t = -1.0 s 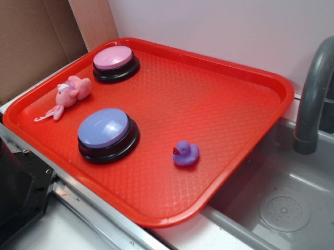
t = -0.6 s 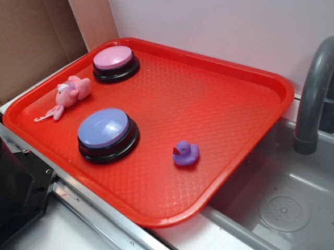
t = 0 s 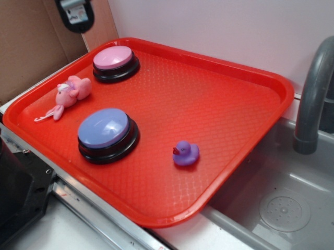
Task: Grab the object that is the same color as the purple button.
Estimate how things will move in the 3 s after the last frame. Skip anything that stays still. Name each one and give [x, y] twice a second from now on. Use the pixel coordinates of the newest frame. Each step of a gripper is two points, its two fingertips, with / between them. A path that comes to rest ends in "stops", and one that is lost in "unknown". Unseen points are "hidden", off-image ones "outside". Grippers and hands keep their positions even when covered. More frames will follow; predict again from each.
purple rubber duck: [186, 154] [186, 154] [186, 154] [186, 154] [186, 154] [172, 133] [154, 97]
robot's right gripper: [91, 12]/[93, 30] [172, 73]/[158, 105] [178, 107]/[166, 140] [184, 131]/[174, 164] [202, 150]/[194, 181] [181, 154]/[174, 177] [168, 97]/[169, 120]

